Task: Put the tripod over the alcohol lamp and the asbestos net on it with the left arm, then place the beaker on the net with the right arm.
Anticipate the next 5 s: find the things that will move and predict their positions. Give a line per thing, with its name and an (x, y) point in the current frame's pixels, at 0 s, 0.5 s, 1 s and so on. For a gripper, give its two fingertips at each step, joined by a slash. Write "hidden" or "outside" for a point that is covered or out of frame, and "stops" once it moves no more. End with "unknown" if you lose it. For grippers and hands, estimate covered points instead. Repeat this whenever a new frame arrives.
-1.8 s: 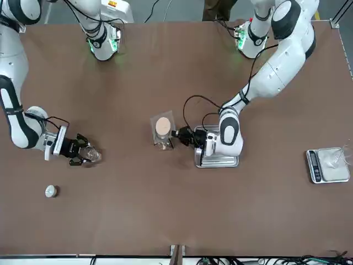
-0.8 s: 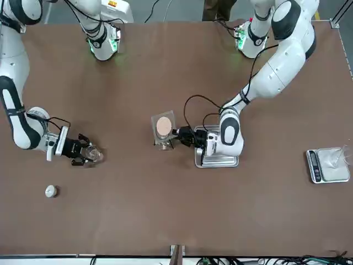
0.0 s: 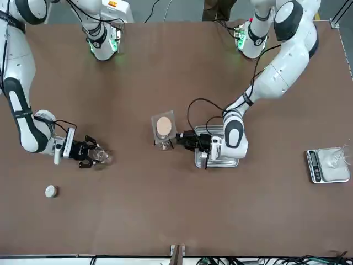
clear glass beaker: (100, 155) (105, 156) (121, 153) (136, 146) (147, 137) (157, 128) (162, 123) (163, 121) (159, 124) stops
left gripper: (100, 162)/(103, 148) (106, 164)/(108, 149) (122, 161)/(124, 145) (138, 154)/(139, 138) (148, 146)/(150, 129) (157, 136)/(159, 121) (162, 131)/(164, 116) (164, 129)/(166, 114) (160, 133)/(162, 117) stops
right gripper: (176, 135)/(176, 142) (189, 147)/(191, 153) (223, 150)/(227, 157) (260, 147)/(264, 151) (277, 142)/(279, 148) (288, 138)/(289, 146) (291, 132)/(292, 142) (290, 125)/(291, 136) (296, 118)/(296, 131) (298, 110)/(298, 123) (299, 118)/(322, 117)

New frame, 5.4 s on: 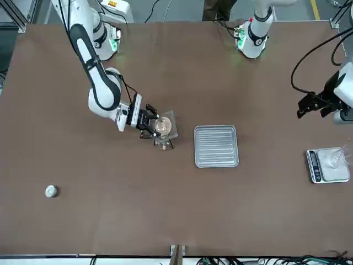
left gripper: (161, 134)/(163, 118) (161, 135)/(163, 119) (161, 135)/(163, 119) (161, 135)/(164, 119) (162, 135)/(164, 119) (159, 139)/(165, 116) (158, 140)/(164, 117) (156, 140)/(162, 117) (148, 143)/(154, 120) (128, 150)/(137, 128) (95, 162)/(105, 140)
right gripper: (299, 118)/(323, 116) (300, 118)/(324, 116) (298, 116)/(323, 115) (296, 114)/(322, 114) stops

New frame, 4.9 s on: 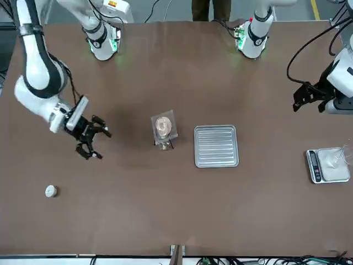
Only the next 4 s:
left gripper: (102, 158)/(111, 136) (67, 177)/(81, 152) (36, 189)/(59, 172) (21, 181)/(45, 177) (16, 171)/(40, 170) (12, 163)/(37, 163) (11, 138)/(37, 139) (19, 124)/(44, 125) (28, 119)/(53, 121)

